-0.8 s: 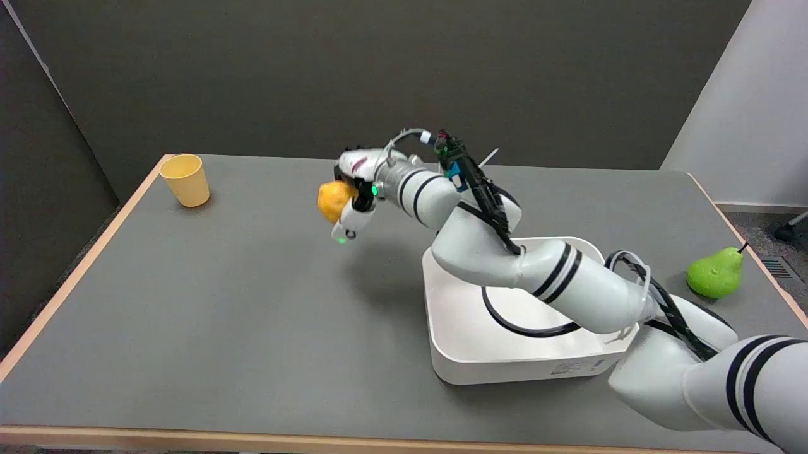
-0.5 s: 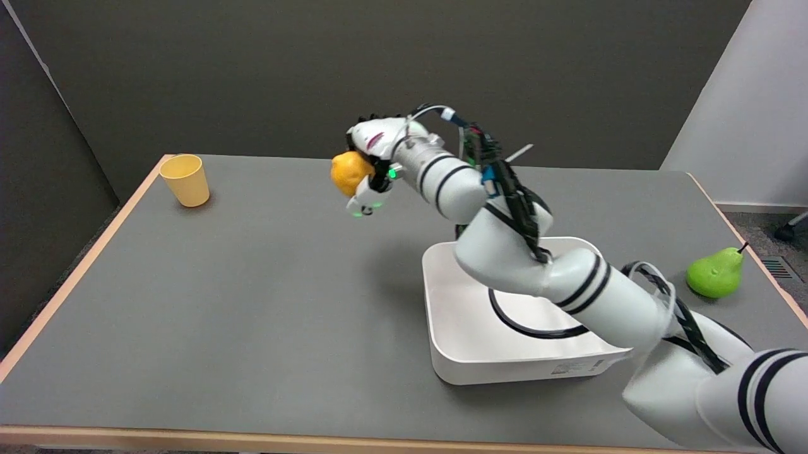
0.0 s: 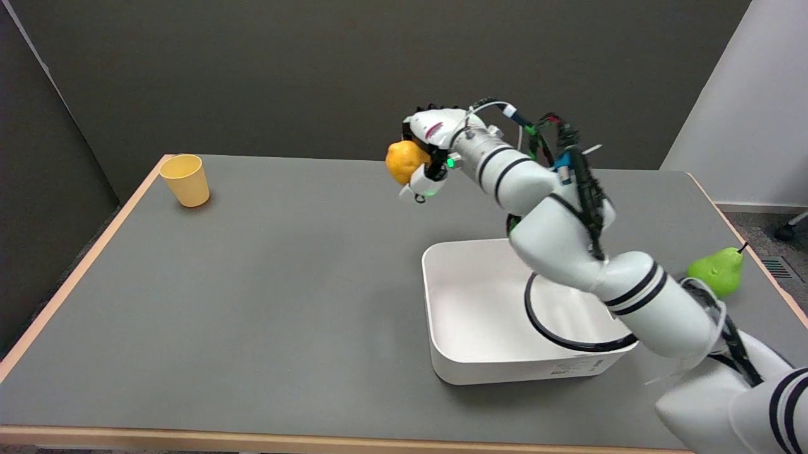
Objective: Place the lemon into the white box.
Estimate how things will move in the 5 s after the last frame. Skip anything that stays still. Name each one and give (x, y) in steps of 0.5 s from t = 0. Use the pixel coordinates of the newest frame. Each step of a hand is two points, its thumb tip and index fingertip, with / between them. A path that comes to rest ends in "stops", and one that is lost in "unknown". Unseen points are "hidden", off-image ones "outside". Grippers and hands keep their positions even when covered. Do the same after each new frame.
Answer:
yellow lemon: (408, 163) (442, 155) (509, 148) (519, 149) (529, 150) (539, 151) (539, 149) (548, 152) (553, 181) (538, 223) (521, 252)
white robot hand: (403, 197)/(407, 137) (438, 190)/(436, 131) (501, 183)/(499, 125) (508, 184)/(510, 126) (515, 185)/(521, 127) (521, 187)/(532, 127) (521, 183)/(532, 124) (528, 186)/(543, 128) (534, 214)/(546, 158) (523, 256)/(525, 202) (510, 289)/(503, 231)

